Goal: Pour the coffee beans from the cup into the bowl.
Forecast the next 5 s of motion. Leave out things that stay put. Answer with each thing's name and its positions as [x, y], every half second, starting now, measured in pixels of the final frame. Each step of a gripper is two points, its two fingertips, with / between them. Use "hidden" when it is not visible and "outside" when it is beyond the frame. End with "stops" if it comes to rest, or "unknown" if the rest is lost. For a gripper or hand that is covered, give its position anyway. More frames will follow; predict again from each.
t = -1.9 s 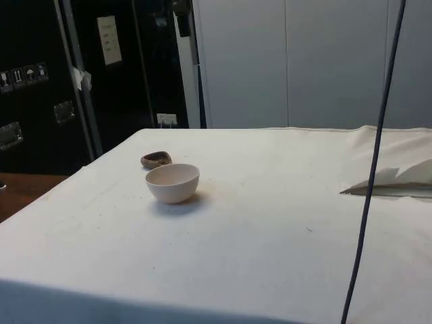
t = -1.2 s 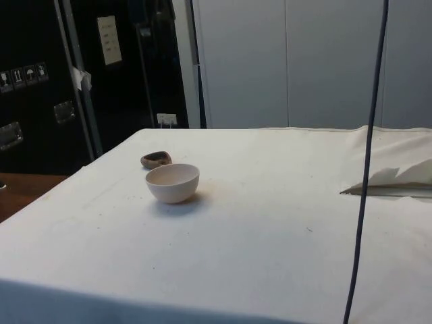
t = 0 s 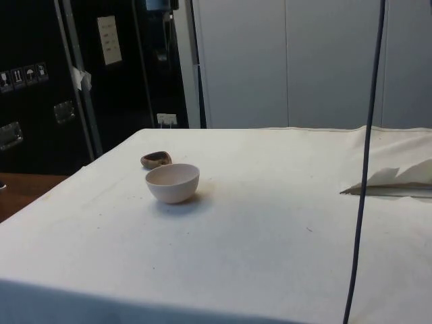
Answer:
black robot gripper: [163, 65]/[153, 64] [158, 82]/[148, 78] [158, 92]/[148, 87] [158, 99]/[148, 93] [157, 107]/[147, 100] [155, 115]/[145, 108] [154, 125]/[144, 115] [153, 134]/[143, 123] [155, 143]/[144, 131] [157, 152]/[146, 139] [158, 157]/[146, 144]

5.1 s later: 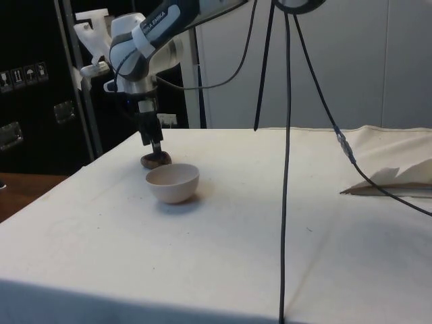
small brown cup: [156, 161] [156, 161] [156, 161] [156, 161] [156, 160] [156, 160] [157, 160] [156, 159] [156, 159] [160, 146] [167, 138]
black robot gripper: [158, 158]/[146, 144] [157, 159]/[144, 147] [157, 160]/[144, 148] [159, 160]/[145, 149] [158, 159]/[146, 150] [156, 158]/[148, 152] [154, 156]/[150, 153] [153, 156]/[151, 154] [153, 156]/[151, 154] [157, 143]/[155, 141] [164, 136]/[161, 134]

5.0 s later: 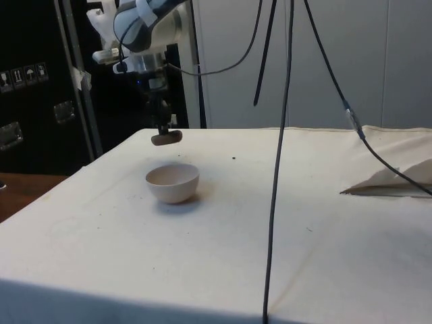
small brown cup: [167, 138] [172, 133] [178, 129] [188, 125] [198, 123] [209, 122] [214, 123] [217, 125] [220, 126] [219, 126] [217, 125]
black robot gripper: [164, 136]/[161, 134] [170, 131]/[167, 129] [176, 126]/[173, 124] [185, 122]/[182, 120] [196, 120]/[193, 118] [206, 120]/[204, 118] [212, 120]/[210, 118] [217, 122]/[214, 120] stops

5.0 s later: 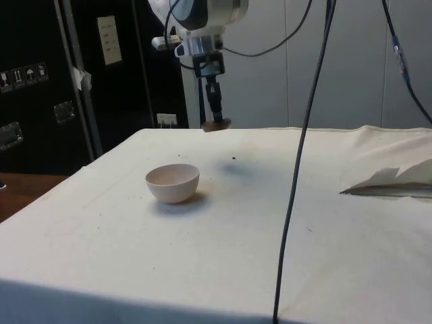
small brown cup: [217, 125] [215, 120] [218, 114] [222, 108] [221, 105] [211, 110] [201, 114] [194, 118] [187, 121] [181, 124] [179, 123]
black robot gripper: [219, 123]/[217, 121] [217, 118]/[216, 116] [221, 113]/[219, 111] [225, 107]/[224, 105] [225, 105]/[224, 103] [215, 109]/[214, 106] [205, 113]/[205, 110] [198, 116]/[198, 113] [192, 119]/[193, 116] [185, 120]/[187, 118] [184, 120]/[185, 117]

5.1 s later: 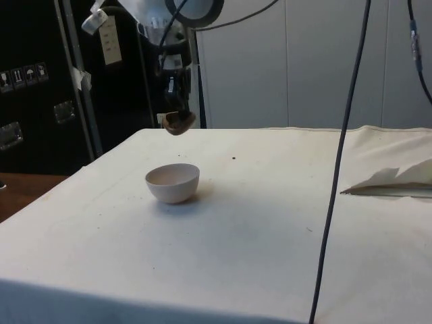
small brown cup: [179, 123] [178, 122] [177, 121] [176, 121] [175, 120] [174, 119] [172, 119] stops
black robot gripper: [184, 119]/[185, 117] [183, 118]/[185, 115] [182, 118]/[184, 115] [181, 117]/[183, 115] [179, 117]/[182, 114] [178, 116]/[181, 113] [176, 116]/[178, 113] [174, 115]/[176, 112] stops

